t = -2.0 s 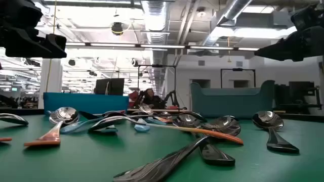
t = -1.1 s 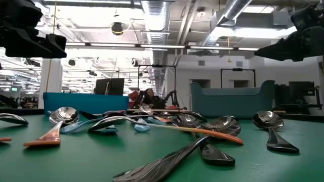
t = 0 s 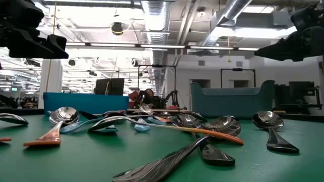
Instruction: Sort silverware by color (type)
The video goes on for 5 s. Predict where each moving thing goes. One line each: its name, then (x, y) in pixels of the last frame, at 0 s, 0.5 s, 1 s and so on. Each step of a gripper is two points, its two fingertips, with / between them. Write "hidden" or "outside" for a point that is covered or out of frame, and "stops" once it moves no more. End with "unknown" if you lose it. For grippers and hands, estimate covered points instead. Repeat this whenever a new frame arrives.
robot's left gripper: (67, 58)/(56, 57) (72, 54)/(62, 54) (81, 39)/(76, 30) (85, 29)/(83, 16) (84, 48)/(86, 37) outside outside (99, 25)/(99, 16) (92, 71)/(90, 66) (88, 88)/(85, 85) (88, 103)/(84, 101)
robot's right gripper: (258, 53)/(255, 55) (257, 56)/(254, 53) (257, 52)/(255, 40) (258, 20)/(255, 35) (253, 36)/(253, 51) (265, 1)/(258, 19) outside outside/(239, 10) (234, 1)/(236, 13) (233, 4)/(235, 16) (233, 4)/(235, 16)

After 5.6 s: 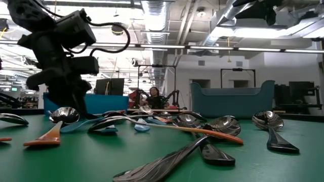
orange-handled spoon: (86, 114) (97, 79) (108, 43) (117, 14) (119, 9) (121, 4) (123, 6) (127, 21) (120, 45) (104, 61) (102, 80)
robot's left gripper: (85, 120)/(80, 121) (81, 123)/(81, 123) (112, 64)/(112, 64) (128, 11)/(128, 11) (131, 4)/(131, 4) outside outside (117, 20)/(119, 14) outside stops
robot's right gripper: (233, 4)/(235, 16) (233, 4)/(235, 16) (216, 7)/(220, 18) (174, 4)/(177, 17) outside/(136, 3) outside outside (136, 12)/(136, 12) (119, 43)/(119, 43) (99, 57)/(99, 58) (101, 77)/(101, 77)

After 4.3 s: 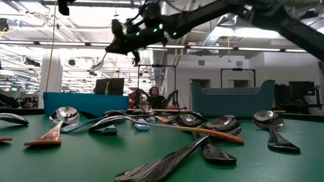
orange-handled spoon: (105, 54) (103, 73) hidden hidden hidden hidden hidden hidden hidden hidden hidden
robot's left gripper: outside outside outside outside (97, 17)/(96, 9) (46, 19)/(30, 4) (12, 44)/outside (19, 75)/outside (13, 102)/outside (6, 108)/outside (8, 114)/outside
robot's right gripper: (105, 49)/(106, 49) (101, 71)/(101, 71) (102, 79)/(104, 80) (105, 75)/(112, 79) (146, 16)/(150, 20) outside (167, 0)/(170, 5) (168, 2)/(171, 6) (170, 4)/(172, 8) stops

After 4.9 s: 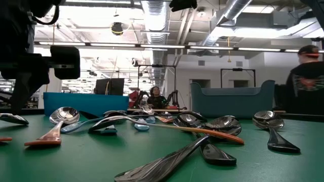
orange-handled spoon: (7, 119) (6, 119) (35, 79) (64, 38) (81, 14) hidden hidden hidden hidden hidden (118, 9)
orange-handled spoon: (3, 140) (3, 140) (10, 136) (16, 132) (20, 130) (18, 131) stops
orange-handled soup spoon: (56, 127) (56, 127) (59, 127) (62, 126) stops
robot's left gripper: (8, 114)/outside (4, 131)/outside (7, 129)/(7, 129) (72, 59)/(72, 59) outside outside outside outside outside outside (107, 13)/(108, 9)
robot's right gripper: (170, 4)/(173, 9) (170, 5)/(173, 9) (170, 5)/(173, 9) outside/(169, 3) outside outside outside outside outside outside outside

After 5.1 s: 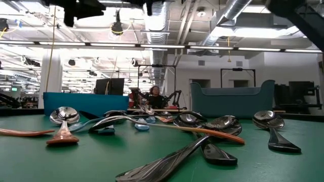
orange-handled spoon: (118, 9) (115, 50) (113, 80) hidden hidden hidden hidden hidden hidden hidden hidden
robot's left gripper: (104, 14)/(106, 11) (94, 8)/(96, 3) (94, 8)/(96, 4) (94, 10)/(95, 6) (94, 13)/(95, 9) (93, 20)/(95, 16) (93, 21)/(95, 17) (93, 23)/(94, 19) (93, 23)/(94, 19) (92, 26)/(93, 23) (91, 27)/(93, 23)
robot's right gripper: (122, 1)/(122, 1) (110, 56)/(110, 56) (113, 75)/(113, 75) (110, 78)/(111, 79) (109, 73)/(114, 75) (151, 19)/(153, 24) (197, 5)/(194, 12) (195, 63)/(187, 66) (182, 95)/(174, 96) (182, 123)/(175, 122) (183, 127)/(182, 127)

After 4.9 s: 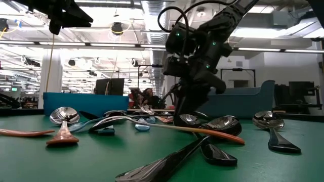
black-handled spoon: (175, 116) (185, 114) (195, 63) (236, 70) (241, 92) hidden hidden hidden hidden hidden hidden
robot's right gripper: (184, 129)/(181, 128) (185, 122)/(185, 122) (182, 62)/(182, 63) (224, 75)/(224, 75) (235, 96)/(235, 96) (232, 107)/(233, 107) (230, 108)/(233, 107) (205, 69)/(210, 71) (186, 50)/(191, 54) (165, 67)/(174, 73) (143, 93)/(157, 98)

